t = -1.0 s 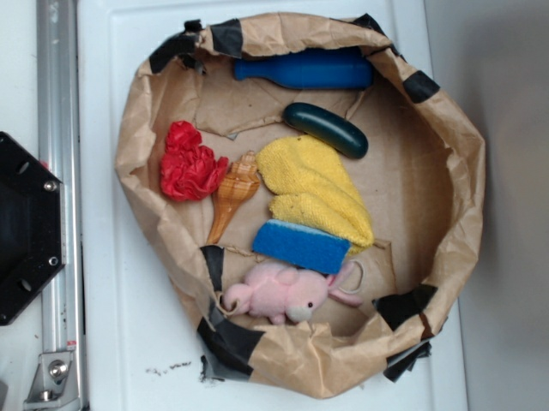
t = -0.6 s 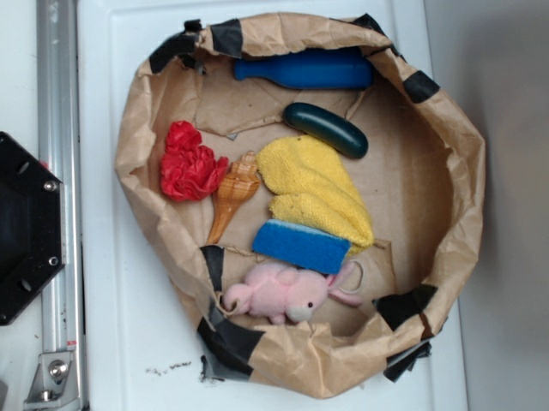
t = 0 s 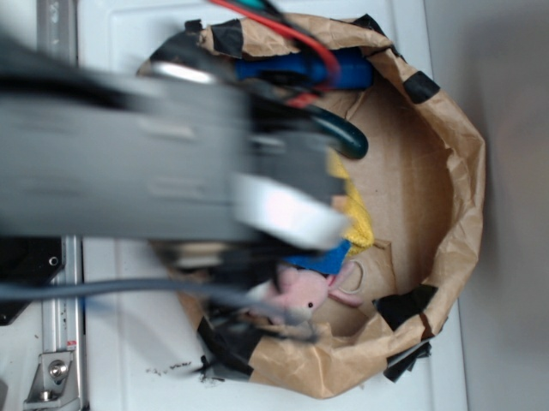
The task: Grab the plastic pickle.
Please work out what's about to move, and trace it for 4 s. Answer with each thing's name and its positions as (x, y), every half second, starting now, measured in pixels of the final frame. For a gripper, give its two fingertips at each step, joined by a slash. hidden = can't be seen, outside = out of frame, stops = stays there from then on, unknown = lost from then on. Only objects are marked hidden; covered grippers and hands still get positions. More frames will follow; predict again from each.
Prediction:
dark green plastic pickle: (326, 129) hidden hidden (324, 133) (317, 149) (315, 159) (312, 164) (297, 156) (297, 160)
pink plush bunny: (287, 293) (287, 293) (287, 293) (287, 293) (283, 292) (279, 286) (278, 283) (278, 291) (278, 293)
yellow cloth: (315, 191) (315, 191) (316, 193) (317, 195) (315, 198) (315, 200) stops
robot's right gripper: (267, 139)/(255, 244) (323, 126)/(314, 204) (328, 84)/(319, 162) (335, 78)/(325, 152) (340, 89)/(325, 162) (341, 122)/(318, 183) (335, 134)/(317, 180) (325, 134)/(306, 182) (337, 130)/(319, 186)

